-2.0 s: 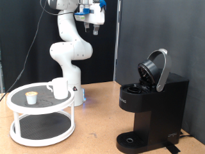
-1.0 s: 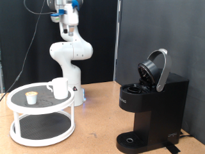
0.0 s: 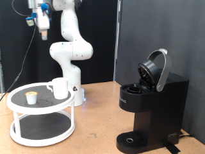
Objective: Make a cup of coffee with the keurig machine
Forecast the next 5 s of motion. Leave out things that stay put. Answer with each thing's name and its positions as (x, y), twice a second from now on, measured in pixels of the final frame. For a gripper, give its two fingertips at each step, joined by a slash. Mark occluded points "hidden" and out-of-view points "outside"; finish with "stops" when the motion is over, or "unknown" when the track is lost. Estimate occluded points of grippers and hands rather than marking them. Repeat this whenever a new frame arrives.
white coffee pod with orange top: (31, 98) (31, 98) (31, 98) (31, 98) (31, 98) (31, 98) (31, 98) (31, 98) (31, 98) (32, 96) (38, 87)
gripper: (42, 37)/(44, 39) (38, 38)/(40, 40) (33, 51)/(34, 54) (32, 70)/(32, 75) (31, 75)/(31, 80) (29, 86)/(28, 92) (30, 92)/(29, 99) (31, 93)/(31, 100) (31, 94)/(31, 99) (31, 94)/(31, 97) (28, 81)/(27, 84)

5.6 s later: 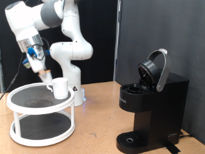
white coffee pod with orange top: (46, 77) (63, 70) (77, 63) (92, 58) (103, 52) (119, 50) (125, 51) (128, 56) (131, 64) (131, 72) (132, 79)
gripper: (44, 75)/(44, 77) (59, 70)/(58, 72) (76, 61)/(76, 63) (88, 57)/(88, 59) (99, 51)/(100, 53) (116, 49)/(119, 50) (120, 50)/(123, 51) (125, 54)/(128, 56) (127, 62)/(131, 64) (128, 69)/(131, 72) (128, 76)/(132, 78)

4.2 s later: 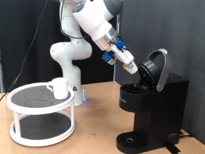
white coffee pod with orange top: (131, 67) (131, 75) (131, 81) (132, 85) (133, 88) (134, 90) stops
gripper: (127, 65)/(131, 67) (128, 72)/(131, 75) (128, 78)/(131, 80) (128, 82)/(131, 85) (128, 82)/(133, 87) (128, 77)/(135, 83) (125, 67)/(132, 72) (127, 55)/(134, 57) (129, 37)/(135, 37) (139, 30)/(145, 28) (153, 31)/(161, 29)

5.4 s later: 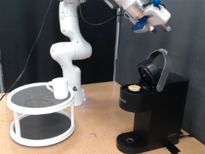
black Keurig lid with silver handle: (154, 70) (154, 70) (154, 70) (154, 70) (154, 70) (154, 70) (153, 70) (149, 71) (146, 72) (144, 75) (142, 79)
gripper: (156, 33)/(167, 31) (160, 34)/(171, 33) (163, 38)/(175, 38) (162, 44)/(174, 45) (166, 47)/(168, 48) (166, 51)/(166, 51) (161, 49)/(161, 49) (152, 50)/(152, 50) (145, 52)/(145, 52) (138, 55)/(138, 55) (131, 61)/(131, 61)

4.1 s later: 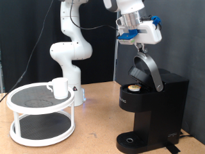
black Keurig lid with silver handle: (146, 72) (144, 76) (142, 79) (140, 83) (140, 83) (140, 83) (140, 83) (140, 82) (140, 84) stops
gripper: (143, 52)/(143, 52) (136, 56)/(136, 56) (130, 64)/(130, 64) (131, 80)/(131, 80) (132, 81)/(132, 81) (138, 80)/(138, 80) (140, 75)/(140, 75) stops

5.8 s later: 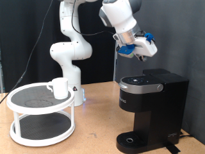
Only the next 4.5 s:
gripper: (143, 60)/(143, 60) (136, 59)/(136, 59) (132, 57)/(132, 57) (117, 62)/(117, 62) (110, 60)/(110, 60) (94, 57)/(94, 57) (86, 54)/(86, 54) (73, 53)/(73, 53) (57, 49)/(57, 49) (52, 49)/(52, 49)

